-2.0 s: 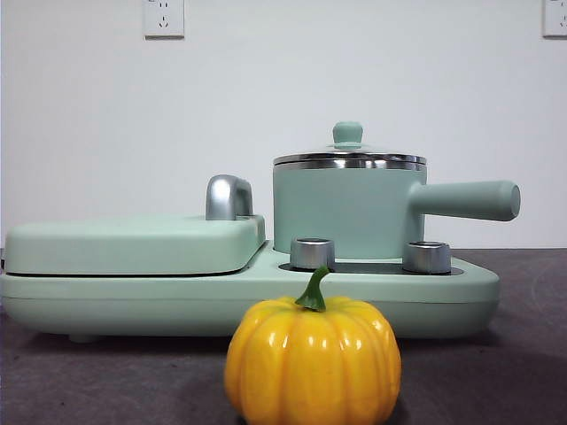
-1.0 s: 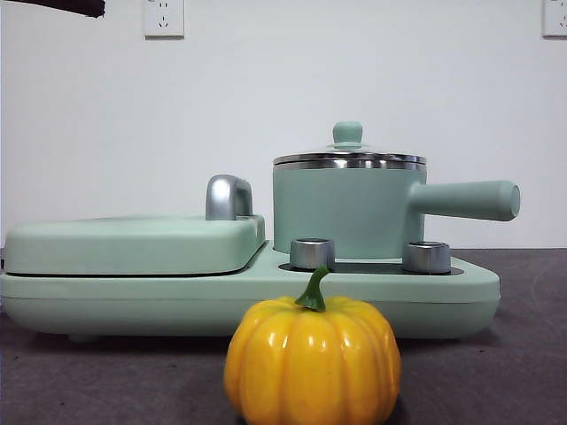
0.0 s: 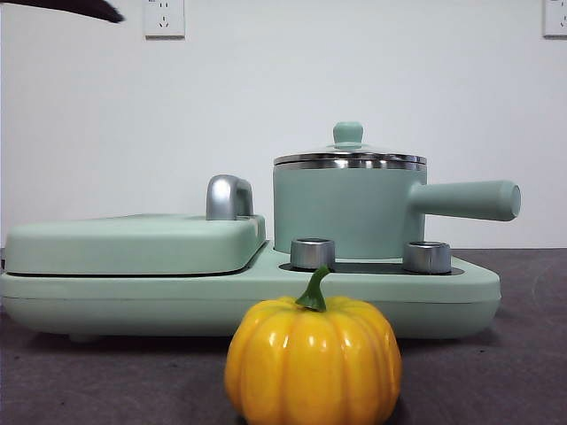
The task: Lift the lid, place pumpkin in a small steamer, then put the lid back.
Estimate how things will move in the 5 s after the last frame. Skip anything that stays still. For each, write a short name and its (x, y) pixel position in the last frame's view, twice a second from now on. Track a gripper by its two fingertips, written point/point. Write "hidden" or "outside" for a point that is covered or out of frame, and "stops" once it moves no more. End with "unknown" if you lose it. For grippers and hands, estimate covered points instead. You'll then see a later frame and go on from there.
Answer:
glass lid with green knob: (349, 150) (349, 150) (349, 150) (349, 150) (349, 150) (349, 150) (352, 145) (327, 107) (230, 113) (185, 106) (184, 106)
small orange pumpkin: (313, 358) (313, 358) (313, 358) (313, 358) (313, 358) (313, 358) (313, 358) (313, 358) (313, 358) (312, 358) (309, 331)
left gripper: (122, 19)/(168, 0) (216, 59)/(270, 3) (276, 105)/(335, 56) (306, 132)/(365, 101) (324, 139)/(373, 122) (331, 144)/(368, 136) (335, 140)/(364, 137) (309, 92)/(338, 88) (217, 100)/(242, 97) (175, 93)/(200, 91) (173, 94)/(198, 91)
right gripper: outside outside outside outside outside outside outside outside (322, 83)/(416, 148) (243, 316)/(371, 303) (233, 381)/(363, 331)

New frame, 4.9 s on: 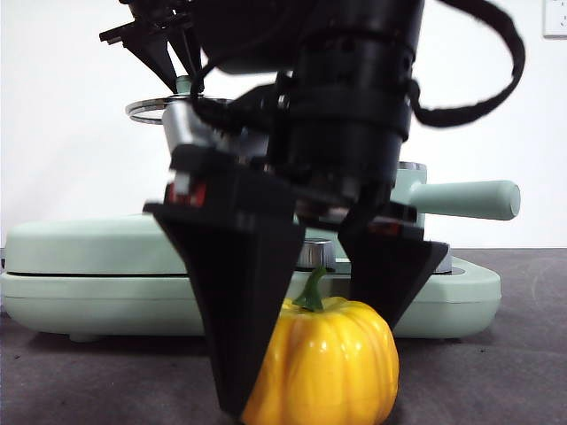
glass lid with green knob: (186, 106) (177, 106) (171, 108) (171, 108) (171, 108) (171, 108) (180, 107) (221, 102) (300, 87) (330, 102) (348, 118)
small orange pumpkin: (311, 359) (301, 223) (334, 121) (347, 183) hidden hidden hidden hidden hidden hidden hidden
left gripper: (175, 94)/(200, 91) (165, 95)/(191, 92) (159, 96)/(185, 93) (159, 96)/(184, 93) (159, 96)/(184, 93) (159, 96)/(184, 93) (167, 94)/(193, 92) (207, 88)/(232, 85) (280, 70)/(310, 66) (310, 83)/(342, 80) (328, 102)/(360, 99)
right gripper: (231, 414)/(364, 359) (241, 251)/(359, 225) (297, 132)/(375, 128) (313, 193)/(383, 189) (312, 218)/(384, 212) (307, 216)/(389, 212) (304, 118)/(373, 128) (453, 30)/(525, 62) outside outside outside

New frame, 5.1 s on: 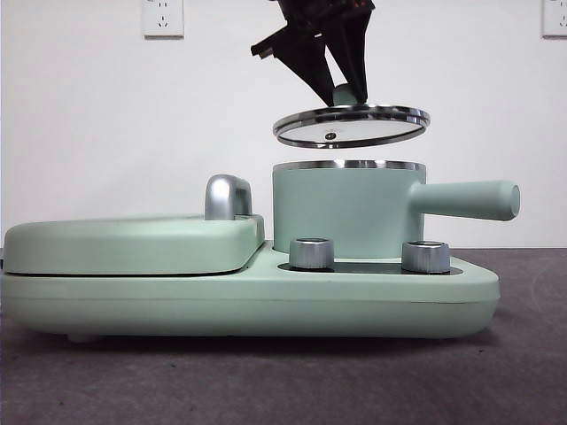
glass lid with green knob: (352, 121) (354, 147) (353, 147) (351, 149) stops
left gripper: (332, 106)/(364, 103) (337, 141)/(367, 137) (336, 141)/(366, 137) (334, 143)/(364, 140) (322, 125)/(361, 117) (298, 80)/(359, 58) (230, 59)/(304, 27) (88, 83)/(148, 60) (4, 49)/(0, 75) outside outside

